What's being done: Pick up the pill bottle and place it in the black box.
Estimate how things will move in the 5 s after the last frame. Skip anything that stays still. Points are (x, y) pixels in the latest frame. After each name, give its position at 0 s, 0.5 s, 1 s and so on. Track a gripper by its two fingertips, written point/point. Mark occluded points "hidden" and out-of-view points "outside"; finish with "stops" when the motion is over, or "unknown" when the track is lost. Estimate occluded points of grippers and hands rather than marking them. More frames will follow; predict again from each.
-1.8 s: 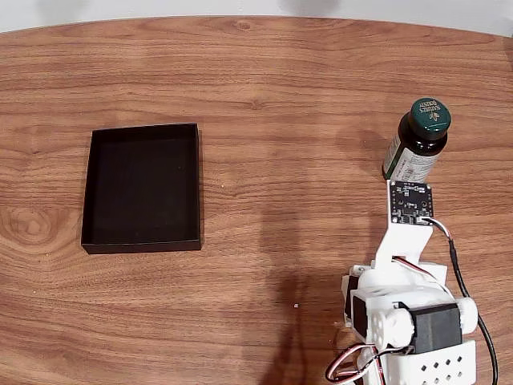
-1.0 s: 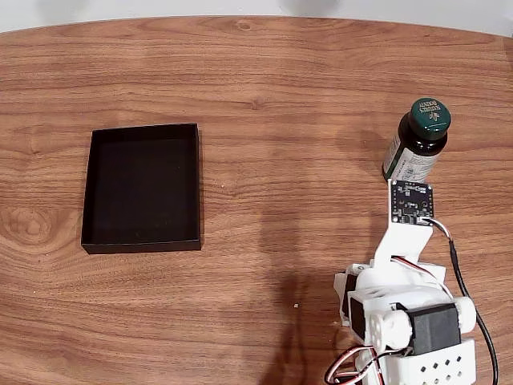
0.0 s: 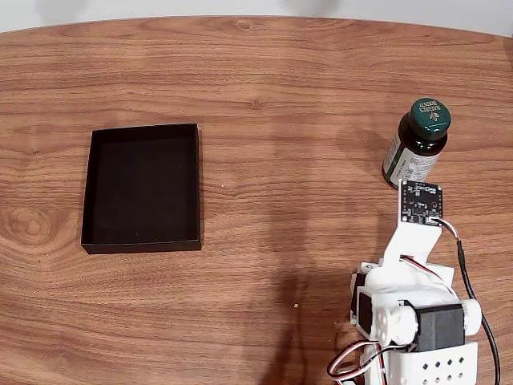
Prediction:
gripper: (389, 185)/(389, 188) (409, 172)/(408, 189) (442, 148)/(440, 169) (463, 124)/(462, 157) (475, 114)/(468, 155) (485, 108)/(473, 147) (467, 105)/(459, 145) (465, 98)/(459, 138) (476, 95)/(469, 133) (488, 90)/(474, 122) (501, 104)/(479, 133)

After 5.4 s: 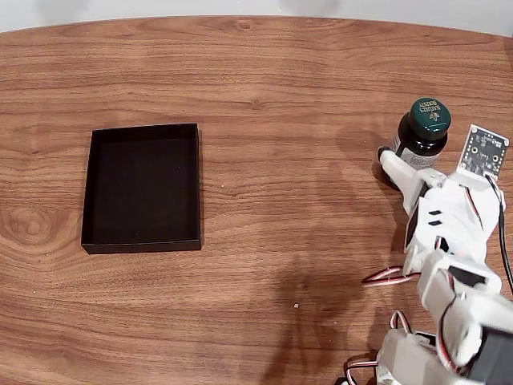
green-capped pill bottle: (416, 145) (416, 145) (416, 140) (401, 139) (361, 128) (299, 118) (213, 144) (170, 154) (141, 155) (139, 159) (141, 164)
gripper: (493, 92)/(474, 122) (477, 73)/(461, 99) (466, 65)/(456, 85) (446, 63)/(440, 80) (412, 49)/(406, 63) (333, 37)/(323, 50) (228, 71)/(216, 87) (176, 81)/(166, 99) (147, 83)/(138, 99) (145, 98)/(137, 113) (152, 101)/(146, 114)

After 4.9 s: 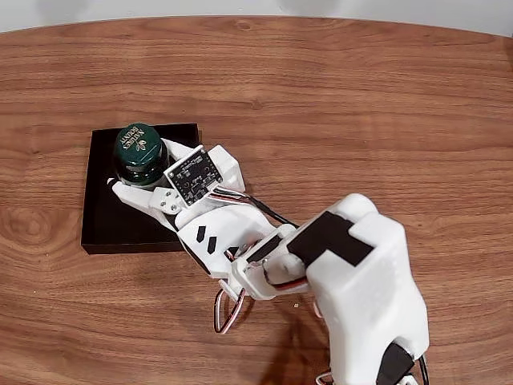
green-capped pill bottle: (142, 164) (137, 162) stops
gripper: (152, 101)/(146, 115) (158, 109)/(151, 124) (178, 109)/(169, 129) (198, 101)/(188, 121) (274, 79)/(264, 96) (328, 73)/(325, 87) (376, 92)/(376, 100) (377, 115)/(381, 123) (371, 133)/(377, 139) (374, 149)/(388, 160) (372, 157)/(385, 168)

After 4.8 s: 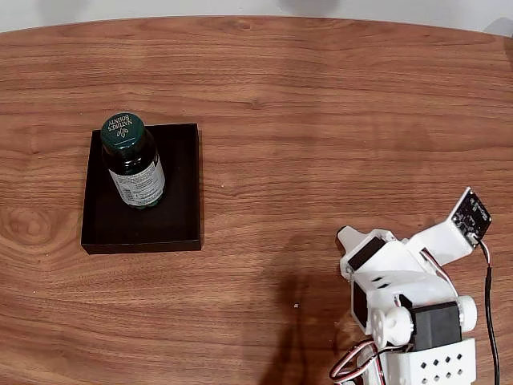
gripper: (372, 152)/(386, 163) (369, 166)/(380, 180) (368, 183)/(371, 201) stops

